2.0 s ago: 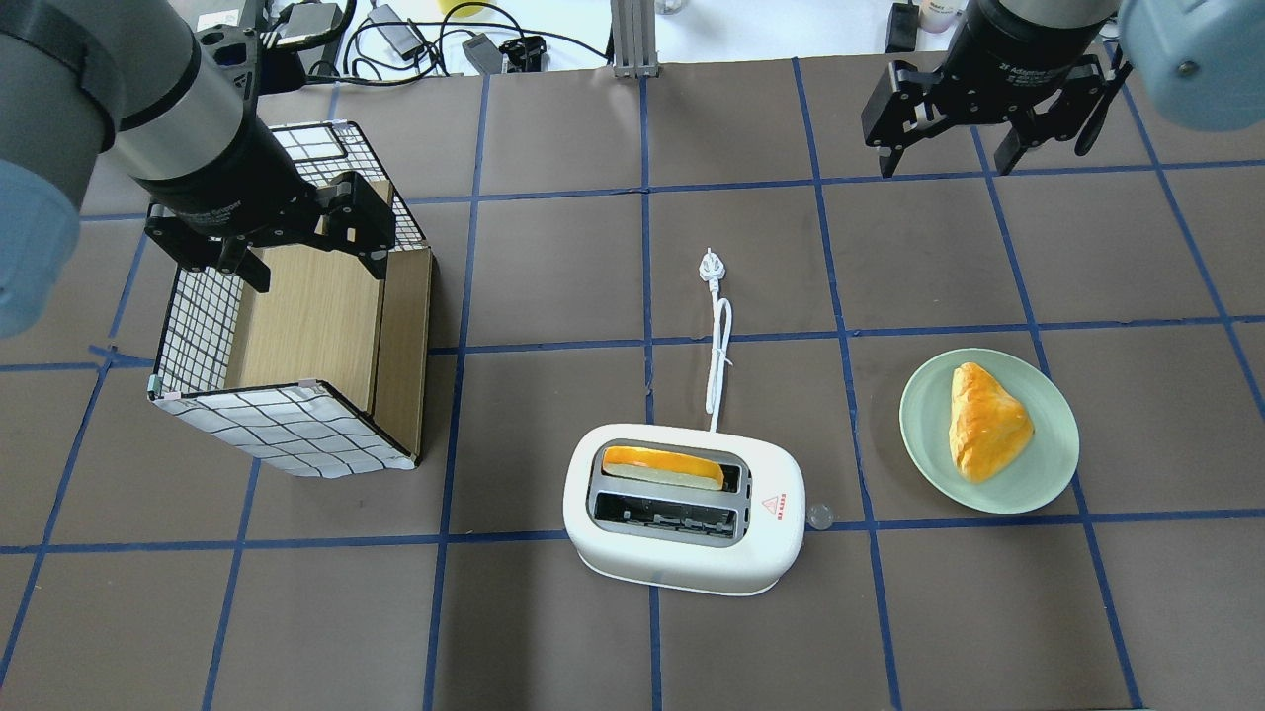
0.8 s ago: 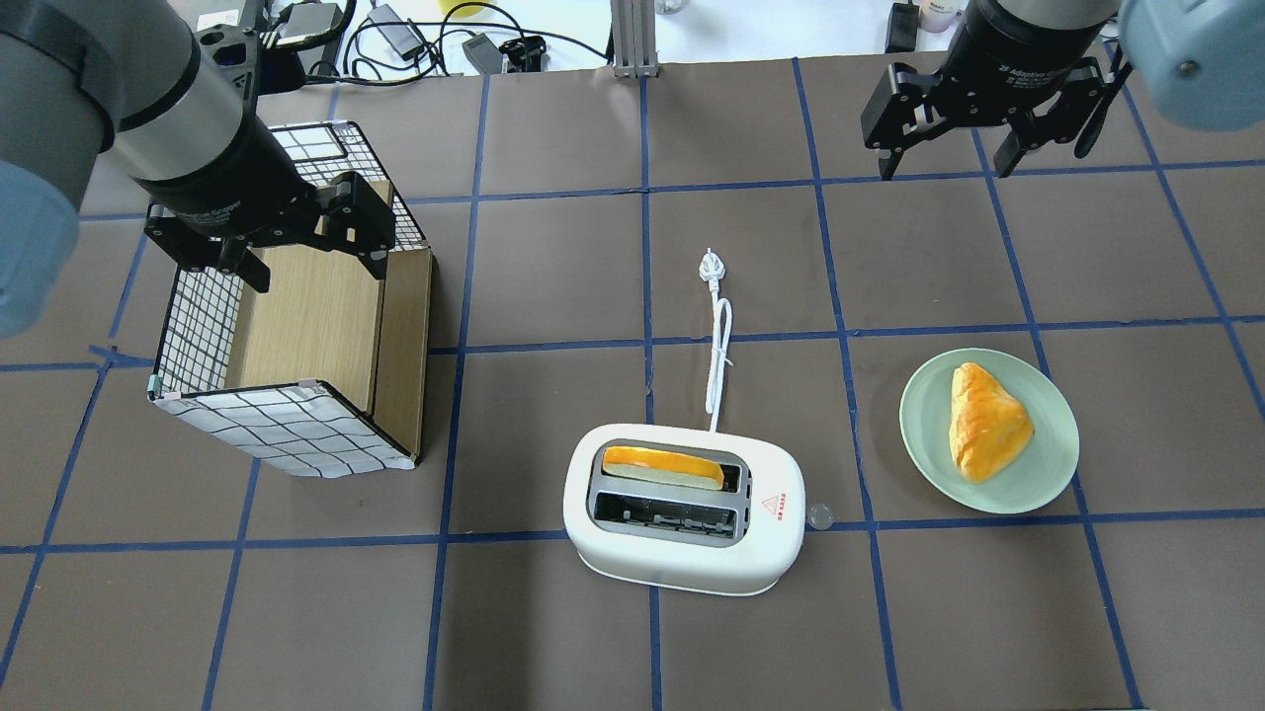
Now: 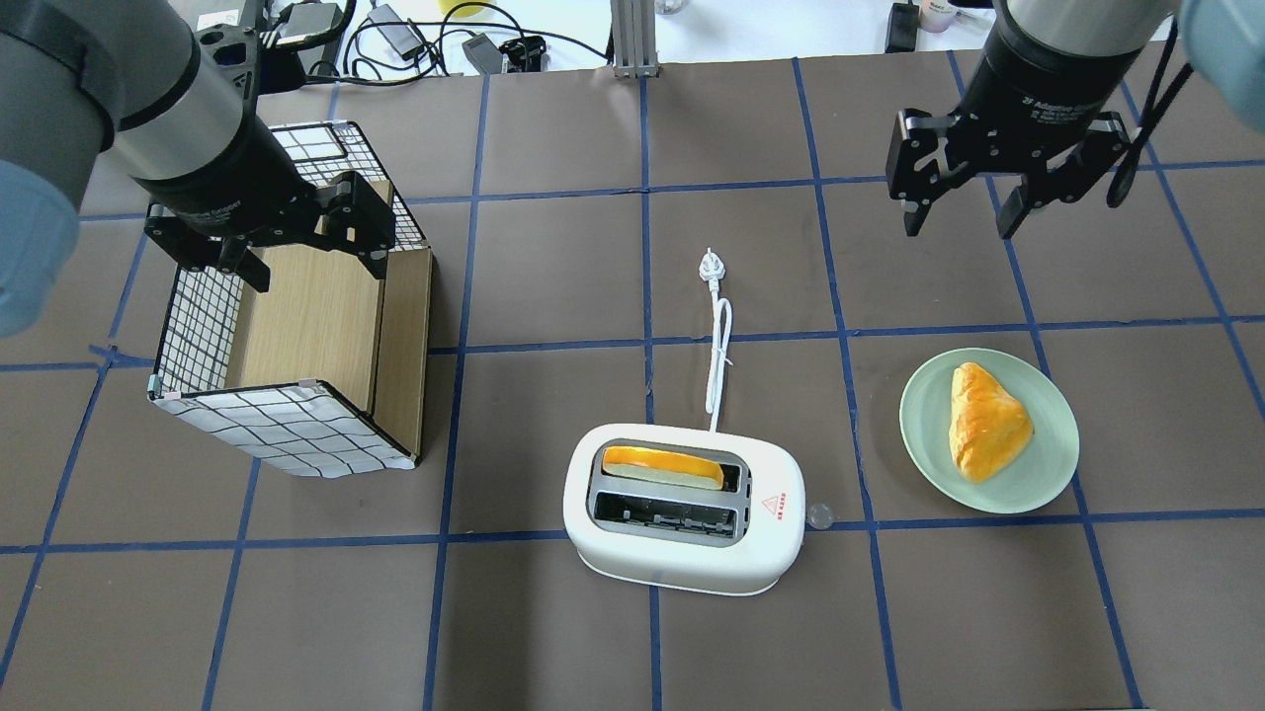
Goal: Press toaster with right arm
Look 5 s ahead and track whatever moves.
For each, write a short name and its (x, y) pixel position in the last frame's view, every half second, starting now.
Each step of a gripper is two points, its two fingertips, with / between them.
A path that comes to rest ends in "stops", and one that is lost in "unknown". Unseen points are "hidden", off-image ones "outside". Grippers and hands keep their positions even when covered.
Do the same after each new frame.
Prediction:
robot's right gripper: (906, 222)/(1008, 225) (956, 327)/(962, 327) (944, 374)/(944, 374) (901, 427)/(902, 427) (866, 471)/(867, 471) (843, 497)/(843, 497) (829, 503)/(829, 503) (825, 499)/(825, 499) (821, 499)/(821, 499) (819, 500)/(819, 500) (814, 512)/(814, 512)

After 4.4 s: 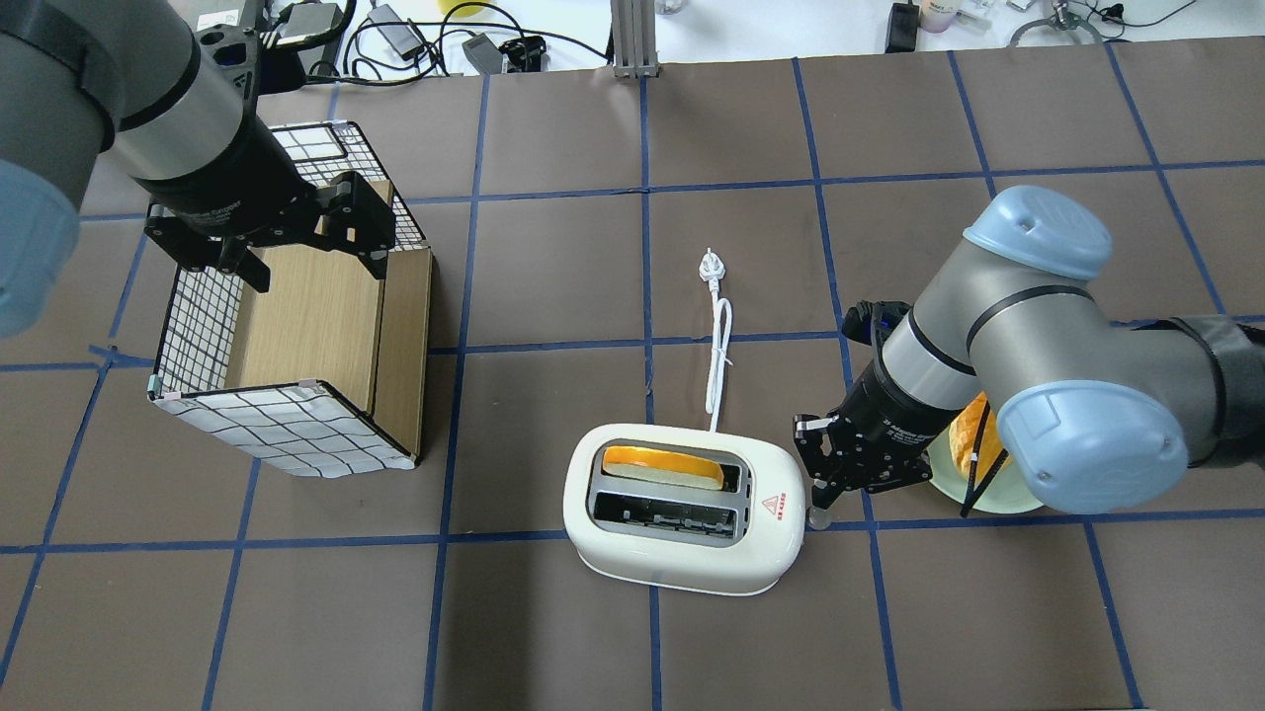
robot's right gripper: (819, 499)/(819, 499) (815, 510)/(816, 510) (812, 515)/(812, 515) (814, 509)/(814, 509) (828, 459)/(829, 459) (882, 370)/(884, 371) (891, 265)/(954, 269) (887, 220)/(994, 218) (889, 218)/(997, 215) (894, 217)/(1000, 209) (897, 216)/(1003, 206)

